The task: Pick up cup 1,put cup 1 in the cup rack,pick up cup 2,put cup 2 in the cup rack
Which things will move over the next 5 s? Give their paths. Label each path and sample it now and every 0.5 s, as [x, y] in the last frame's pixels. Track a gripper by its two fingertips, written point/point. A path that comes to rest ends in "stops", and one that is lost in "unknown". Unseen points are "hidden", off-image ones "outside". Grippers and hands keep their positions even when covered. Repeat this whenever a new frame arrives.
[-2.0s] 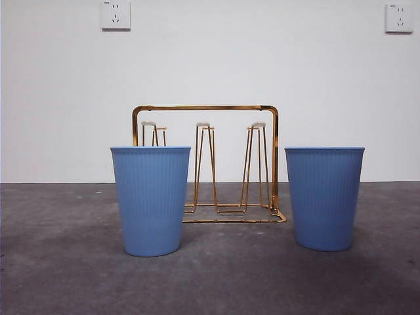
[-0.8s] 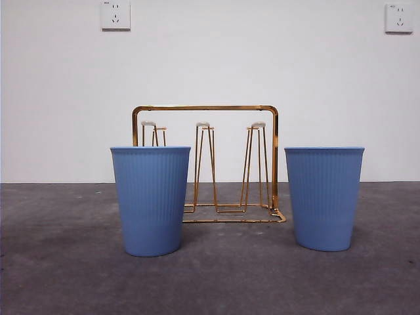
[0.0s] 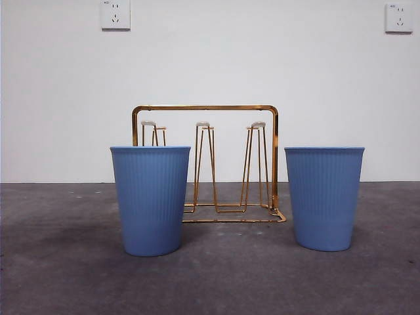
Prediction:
blue ribbed cup: [324, 196] [324, 196] [321, 191] [321, 100] hidden hidden hidden hidden hidden hidden hidden
right gripper: outside [327, 127]/[387, 146] [341, 165]/[362, 171] [349, 91]/[356, 95] outside outside outside outside outside outside outside

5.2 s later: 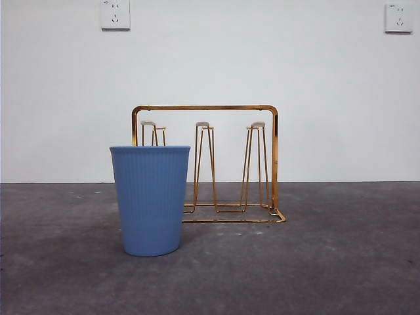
blue ribbed cup: hidden hidden hidden hidden hidden hidden hidden hidden [262, 38] [258, 75] [260, 104]
left gripper: outside outside outside outside outside outside outside outside [238, 25]/[281, 12] [237, 65]/[278, 56] [239, 93]/[279, 86]

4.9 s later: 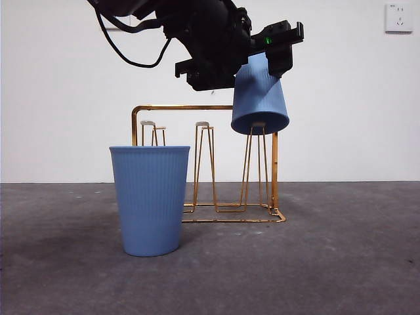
blue ribbed cup: [259, 96] [260, 127] [261, 155] [263, 159] [259, 159] stops
left gripper: [238, 84]/[279, 77] [238, 116]/[279, 111] [238, 142]/[280, 139] [239, 154]/[284, 150] [235, 166]/[287, 163] [240, 157]/[299, 144] [220, 46]/[283, 21] outside outside outside outside
right gripper: outside outside outside outside outside outside outside outside [161, 120]/[207, 146] [180, 179]/[190, 183] outside

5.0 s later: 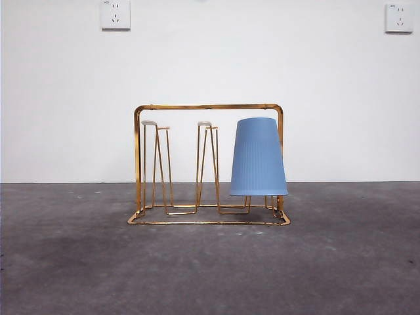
blue ribbed cup: hidden hidden hidden hidden hidden hidden hidden hidden hidden [135, 5] [136, 35]

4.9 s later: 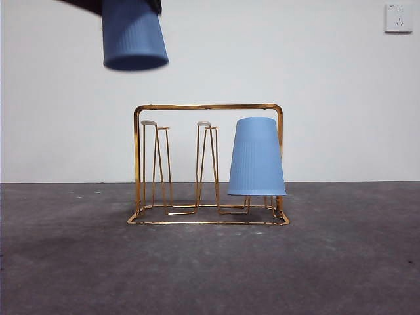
blue ribbed cup: [133, 28] [149, 66] [149, 95] [154, 127] [154, 151] [151, 157] stops
left gripper: [108, 16]/[161, 14] [126, 59]/[175, 60] [128, 89]/[176, 92] [134, 120]/[180, 125] [135, 143]/[180, 149] [131, 150]/[178, 155] [122, 167]/[173, 171] [110, 181]/[166, 182] [90, 159]/[149, 152] [74, 76]/[126, 45] outside

